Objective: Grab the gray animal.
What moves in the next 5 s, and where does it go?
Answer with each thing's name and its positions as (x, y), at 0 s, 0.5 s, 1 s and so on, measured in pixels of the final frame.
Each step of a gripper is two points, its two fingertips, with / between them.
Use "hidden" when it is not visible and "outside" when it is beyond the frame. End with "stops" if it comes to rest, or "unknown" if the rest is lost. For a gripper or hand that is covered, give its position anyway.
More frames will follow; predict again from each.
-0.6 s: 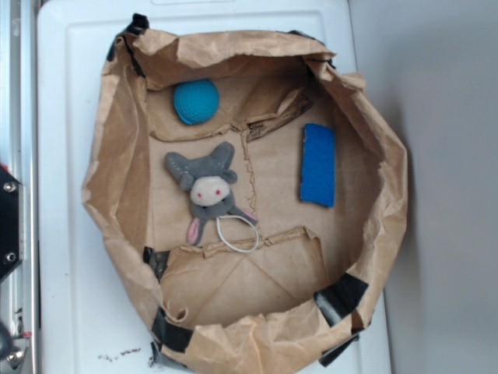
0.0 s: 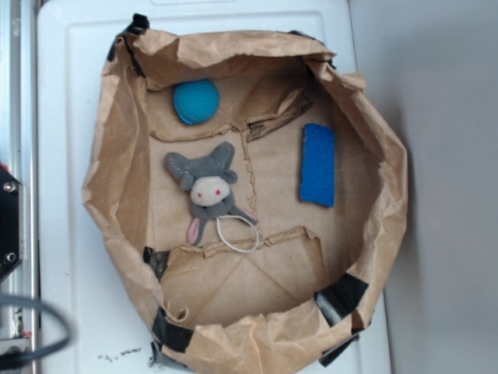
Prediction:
black robot gripper: outside outside (201, 140)/(196, 217) (198, 148)/(194, 223) (196, 156)/(192, 230) (228, 145)/(221, 214) (260, 134)/(249, 198) (281, 127)/(268, 187) (265, 131)/(251, 190) (247, 136)/(233, 194) (222, 153)/(206, 208)

